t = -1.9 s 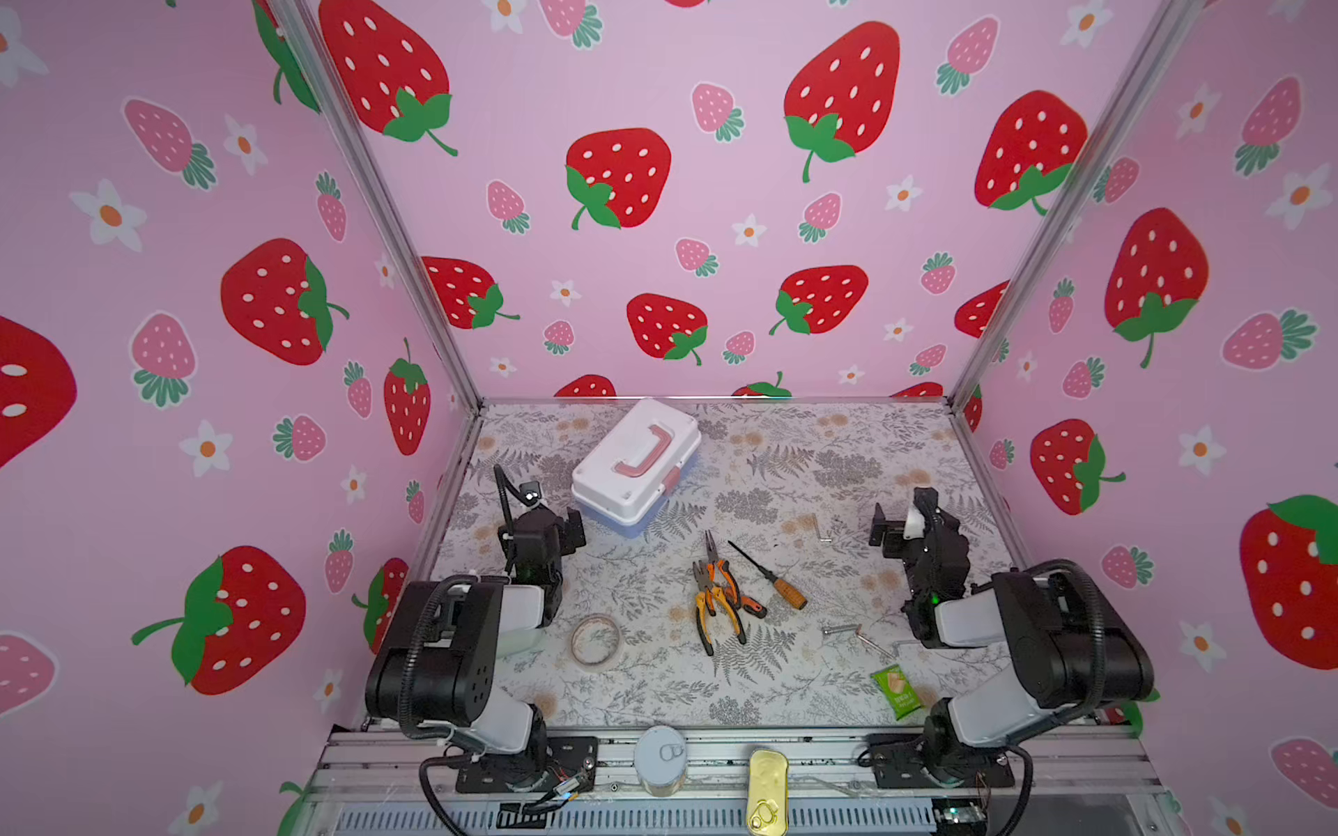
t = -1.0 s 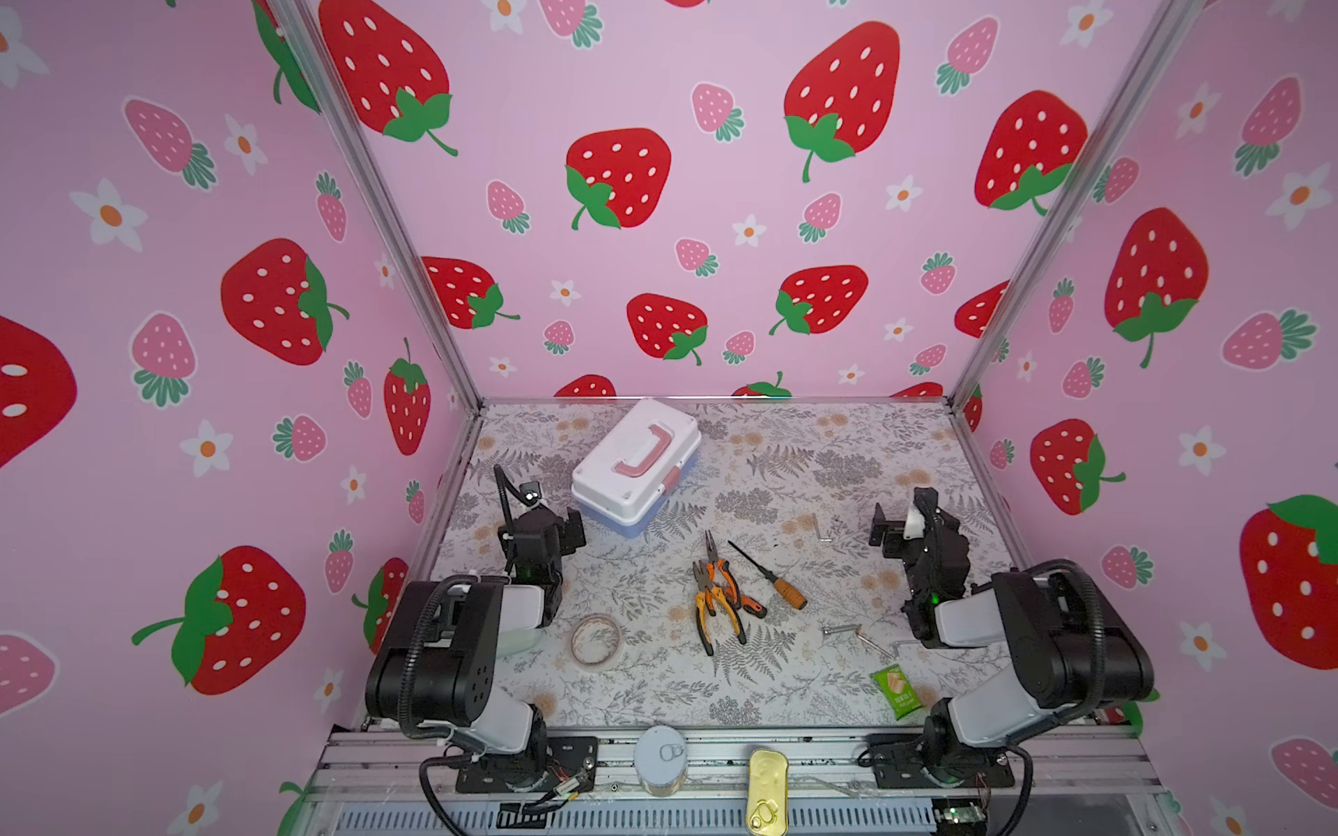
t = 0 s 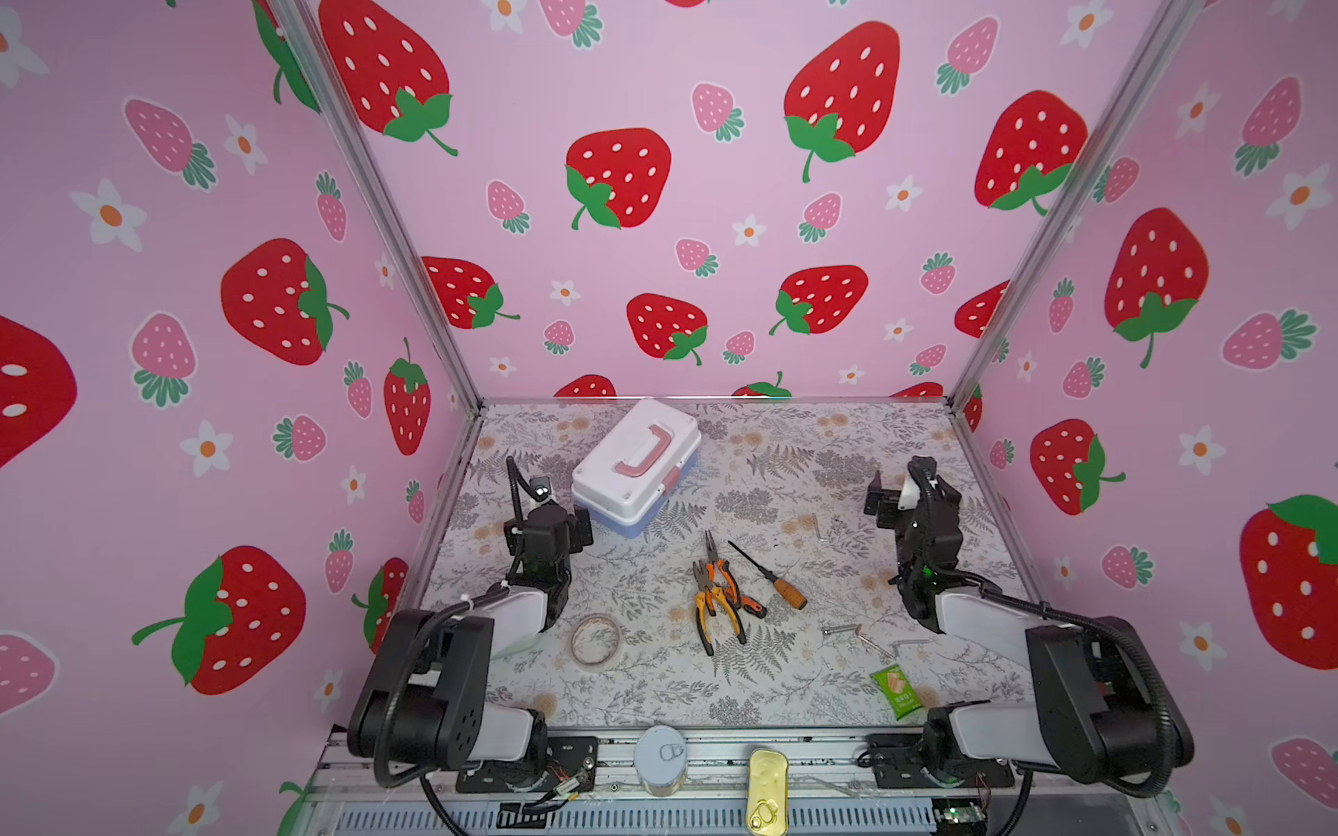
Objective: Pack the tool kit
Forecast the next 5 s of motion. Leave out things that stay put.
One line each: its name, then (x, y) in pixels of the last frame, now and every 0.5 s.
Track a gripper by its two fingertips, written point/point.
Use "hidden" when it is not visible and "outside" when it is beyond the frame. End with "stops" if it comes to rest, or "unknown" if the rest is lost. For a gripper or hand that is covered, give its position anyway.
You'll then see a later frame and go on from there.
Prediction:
blue toolbox with white lid: (636, 466) (636, 466) (636, 466) (656, 472) stops
robot's left gripper: (521, 518)/(571, 509) (481, 462)/(528, 433) (561, 444)/(597, 428) (624, 451)/(660, 440) (623, 454)/(668, 447) (630, 453)/(676, 453) stops
robot's right gripper: (879, 471)/(933, 477) (811, 462)/(840, 459) (786, 491)/(806, 491) (777, 480)/(795, 482) (786, 479)/(804, 480) (758, 489)/(770, 494) (724, 475)/(731, 482) (715, 475)/(719, 484) (706, 466)/(708, 475) stops

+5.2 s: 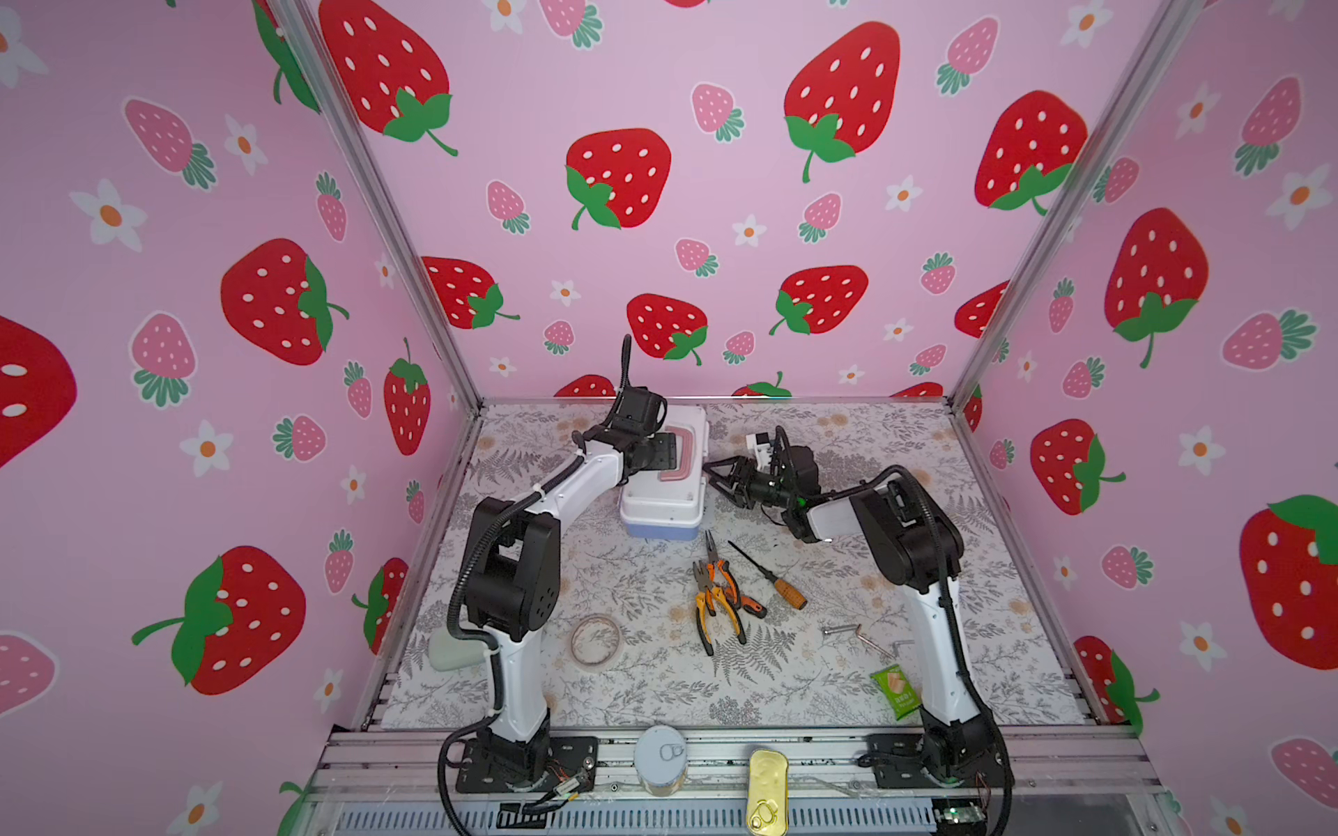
robot's right gripper: (705, 467)/(709, 480) (704, 465)/(702, 482) (705, 467)/(704, 480) (711, 463)/(718, 474) (733, 456)/(744, 468) (753, 456)/(761, 463) (741, 465)/(743, 466) (729, 478)/(731, 479) (746, 460)/(748, 461) (704, 474)/(707, 474) (689, 475)/(691, 475)

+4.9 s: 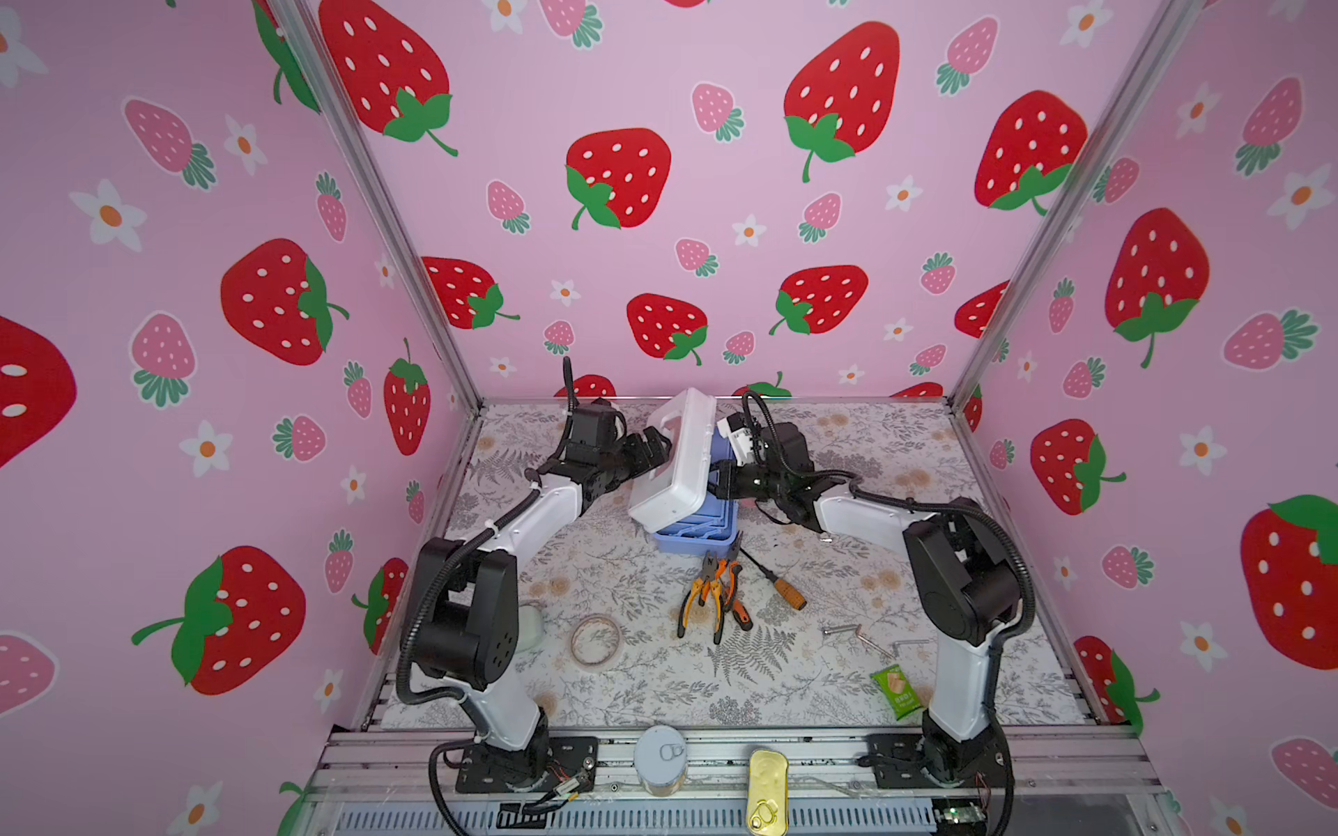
robot's left gripper: (634, 464)/(671, 445) (626, 453)/(676, 446) (634, 479)/(685, 484) (638, 482)/(683, 488) (636, 471)/(669, 472) (625, 476)/(655, 472) (616, 483)/(642, 474) (622, 489)/(646, 477) (609, 502)/(643, 485) (586, 509)/(623, 487) (582, 531)/(625, 514)
robot's right gripper: (690, 477)/(693, 477) (680, 461)/(683, 461) (678, 464)/(681, 464) (678, 464)/(680, 464) (712, 453)/(717, 453) (749, 460)/(767, 462) (749, 477)/(763, 479) (762, 471)/(772, 472) (763, 472)/(775, 474) (767, 474)/(782, 476) (781, 480)/(801, 481)

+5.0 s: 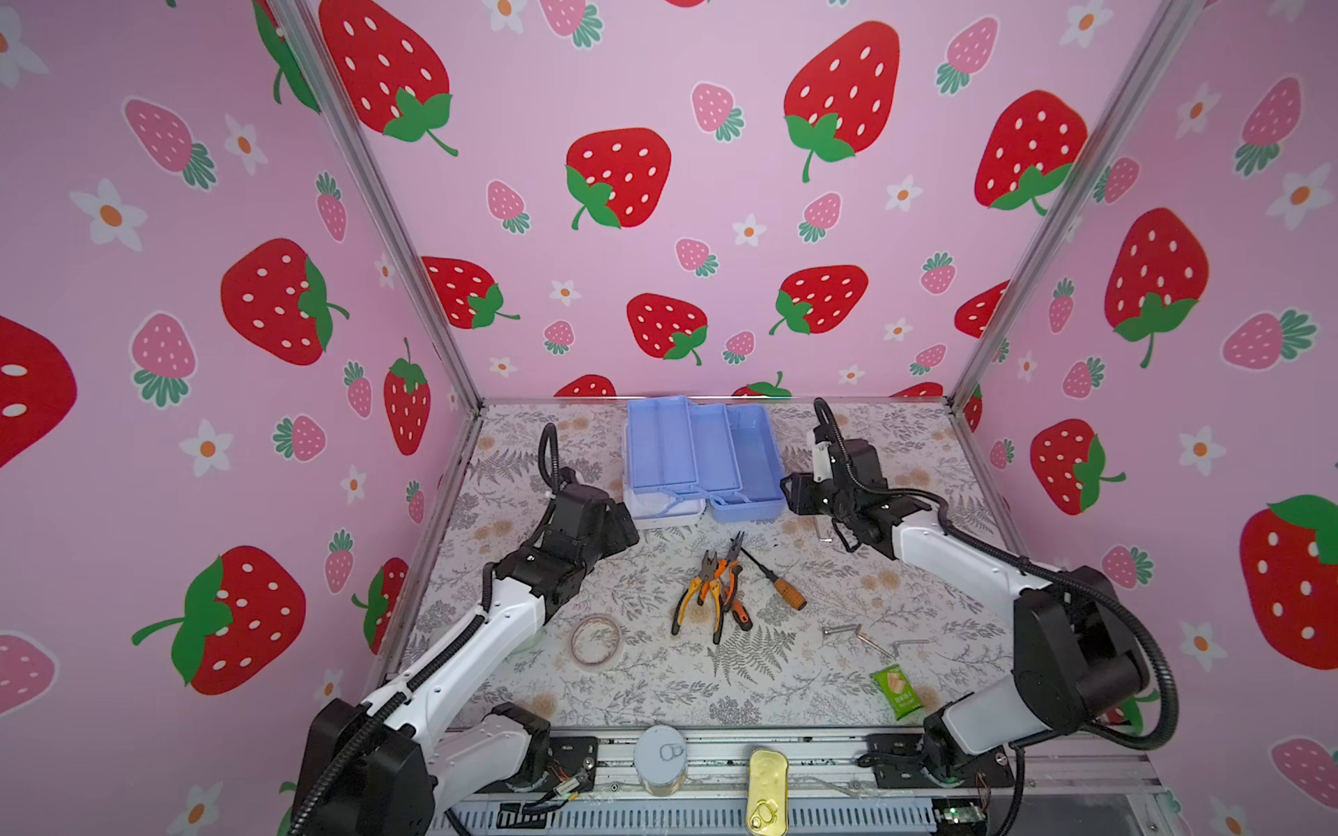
large orange-handled screwdriver: (773, 579) (773, 579) (773, 579) (771, 577) (768, 540) (764, 504) (754, 474) (722, 470) (705, 468) stops
robot's left gripper: (582, 531)/(624, 514) (607, 524)/(654, 516) (625, 522)/(671, 518) (647, 517)/(691, 515) (648, 515)/(692, 513) (643, 514)/(687, 512) (620, 514)/(667, 508) (606, 517)/(652, 507) (618, 522)/(657, 514) (640, 562)/(678, 560) (657, 589)/(687, 588)
robot's right gripper: (781, 480)/(801, 481) (784, 532)/(804, 529) (772, 576)/(794, 569) (766, 584)/(794, 576) (773, 584)/(789, 580) (784, 585)/(796, 581) (750, 476)/(760, 475) (712, 463)/(720, 466) (708, 459)/(722, 463) (748, 497)/(763, 497) (752, 543)/(762, 541)

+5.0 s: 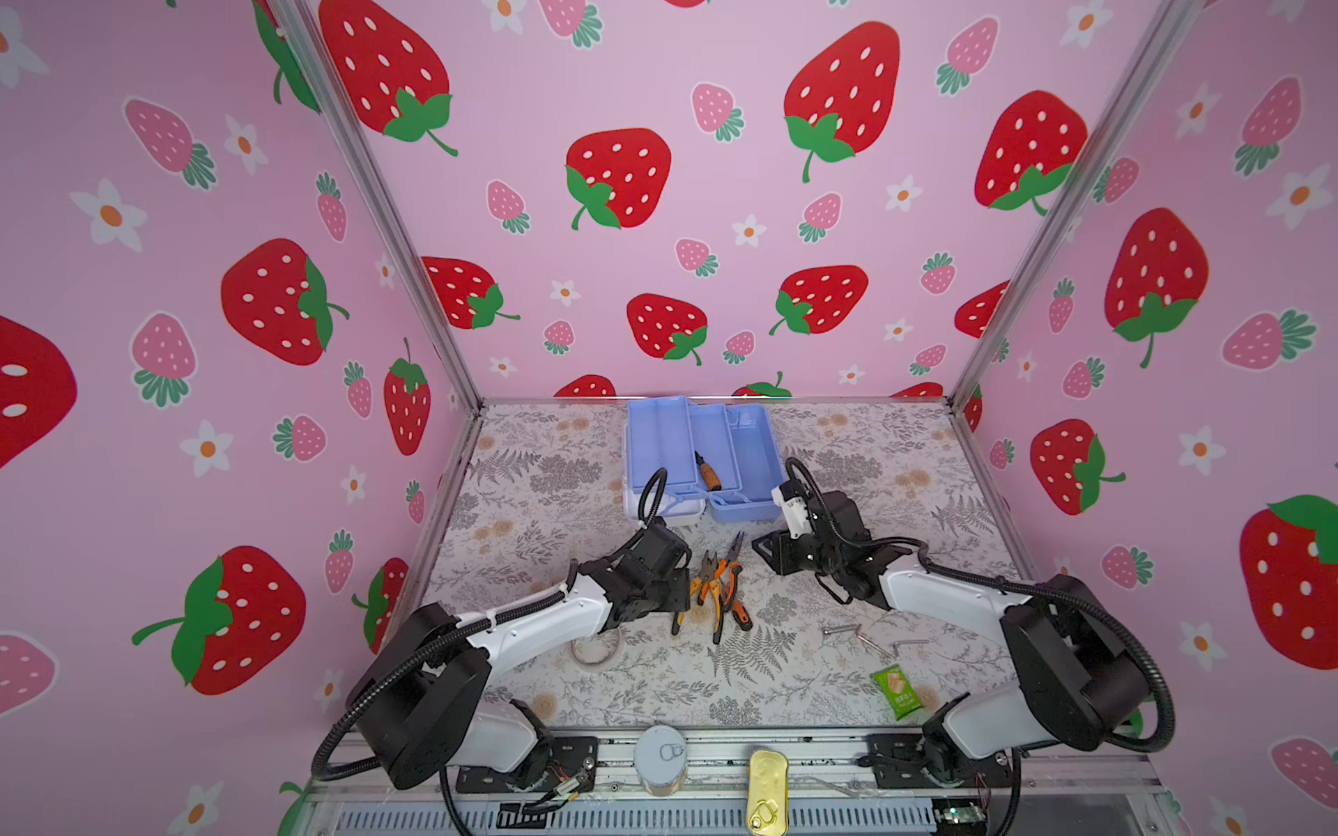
yellow-orange combination pliers: (700, 596) (700, 596) (702, 594) (699, 561) (696, 534) (698, 531) (704, 525) (706, 525) (742, 484) (751, 456) (743, 445)
robot's left gripper: (657, 589)/(687, 588) (668, 608)/(696, 610) (684, 603)/(691, 603) (675, 564)/(682, 565) (681, 536)/(688, 538) (681, 532)/(688, 533) (686, 526)/(693, 527) (683, 524)/(693, 525) (665, 500)/(703, 502) (640, 516)/(676, 515) (635, 524)/(670, 522)
robot's right gripper: (752, 543)/(762, 541) (751, 544)/(760, 542) (749, 546)/(760, 544) (721, 554)/(735, 547) (716, 538)/(721, 535) (715, 538)/(719, 536) (708, 529)/(719, 522) (703, 522)/(708, 519) (761, 488)/(767, 487) (772, 460)/(778, 460) (742, 455)/(748, 455)

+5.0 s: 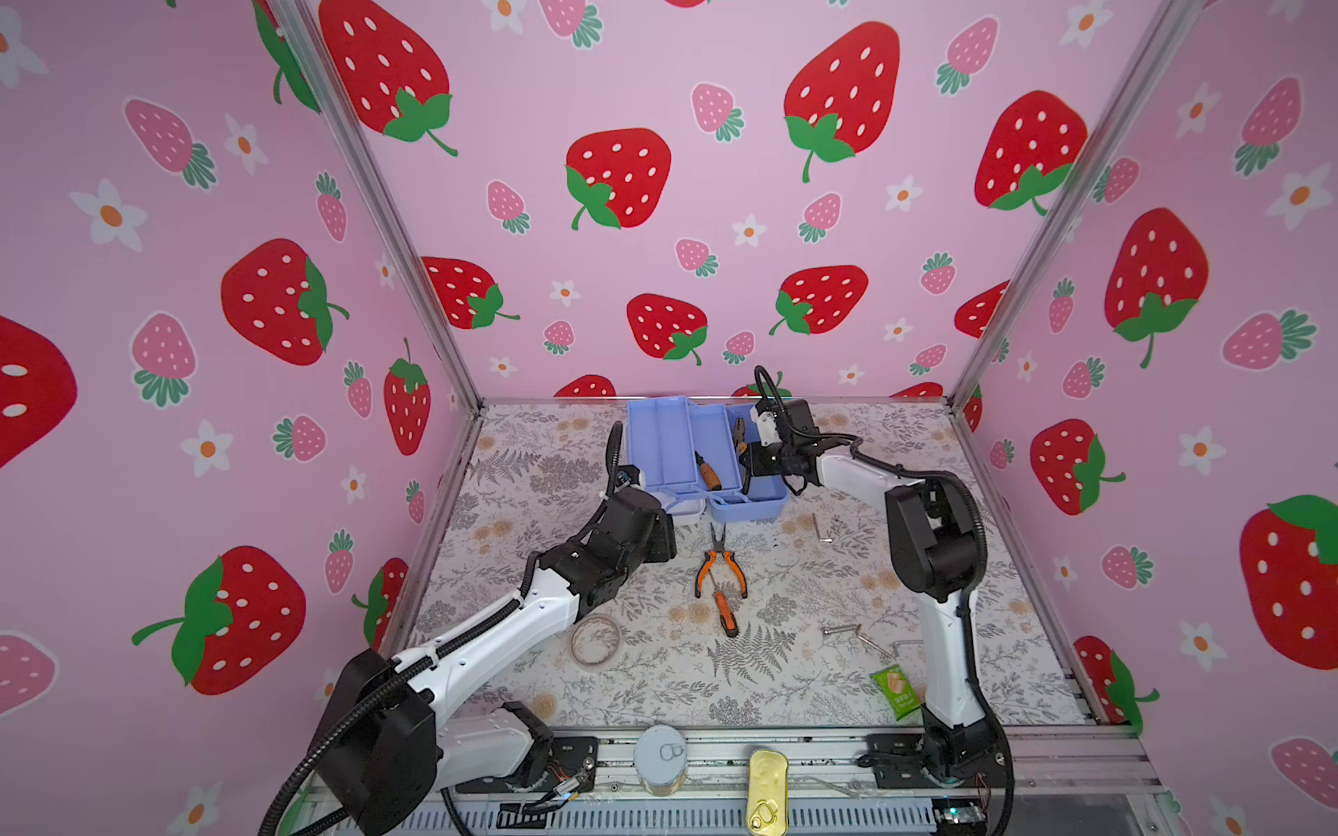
orange needle-nose pliers: (719, 562) (719, 562) (719, 562) (719, 562) (720, 561) (722, 552) (729, 533) (717, 532) (717, 523) (726, 506) (770, 453)
robot's left gripper: (635, 525)/(670, 523) (646, 538)/(678, 536) (672, 553)/(703, 557) (684, 560)/(713, 566) (698, 572)/(707, 574) (703, 561)/(709, 563) (709, 545)/(714, 547) (704, 543)/(710, 544) (703, 532)/(709, 534) (693, 508)/(730, 514) (629, 509)/(672, 509)
robot's right gripper: (741, 455)/(747, 455) (733, 459)/(743, 459) (767, 440)/(778, 438) (790, 480)/(803, 479) (791, 485)/(803, 484) (783, 500)/(795, 499) (737, 531)/(740, 530) (724, 532)/(734, 528) (718, 516)/(726, 512) (725, 498)/(733, 496) (781, 442)/(791, 442)

